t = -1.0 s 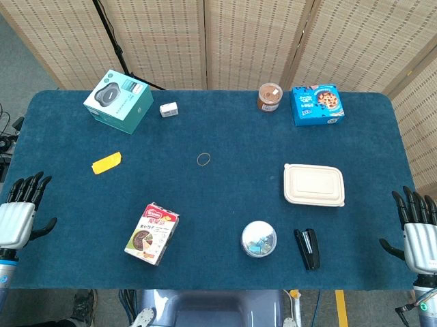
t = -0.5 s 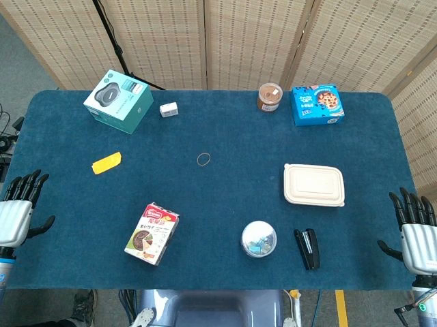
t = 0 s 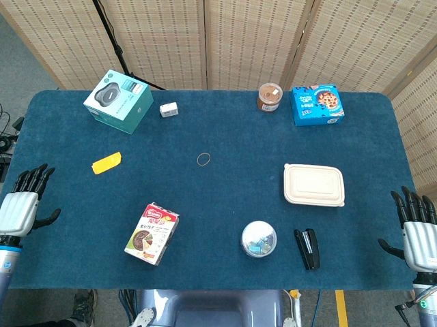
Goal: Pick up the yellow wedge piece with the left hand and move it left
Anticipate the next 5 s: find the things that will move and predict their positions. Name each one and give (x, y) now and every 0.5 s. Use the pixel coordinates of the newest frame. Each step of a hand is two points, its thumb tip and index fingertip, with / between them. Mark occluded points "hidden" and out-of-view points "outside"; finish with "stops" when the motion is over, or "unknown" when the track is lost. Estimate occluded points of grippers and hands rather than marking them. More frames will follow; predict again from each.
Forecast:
left robot hand: (59, 209)/(54, 168) (75, 191)/(73, 152) (89, 183)/(89, 151) (102, 178)/(102, 146) (95, 177)/(95, 146) (98, 172)/(97, 142) (100, 170)/(100, 140) (95, 176)/(98, 151) (97, 174)/(99, 155) (96, 170)/(99, 159) (96, 169)/(97, 164)

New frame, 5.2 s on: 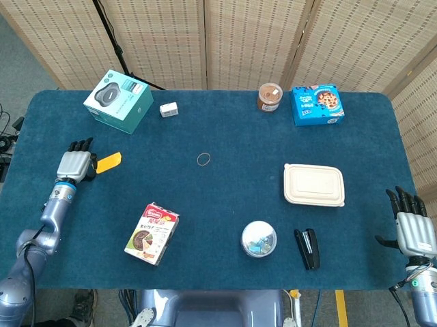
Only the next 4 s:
yellow wedge piece: (107, 163) (108, 162) (108, 162) (109, 162) (113, 161) (128, 155) (160, 161) (101, 175) (81, 208)
left robot hand: (96, 169)/(96, 166) (95, 169)/(96, 167) (95, 168)/(95, 166) (96, 166)/(97, 164) (109, 159)/(109, 156) (136, 155)/(137, 152) (151, 156)/(153, 154) (92, 171)/(96, 166) (71, 201)/(68, 159)

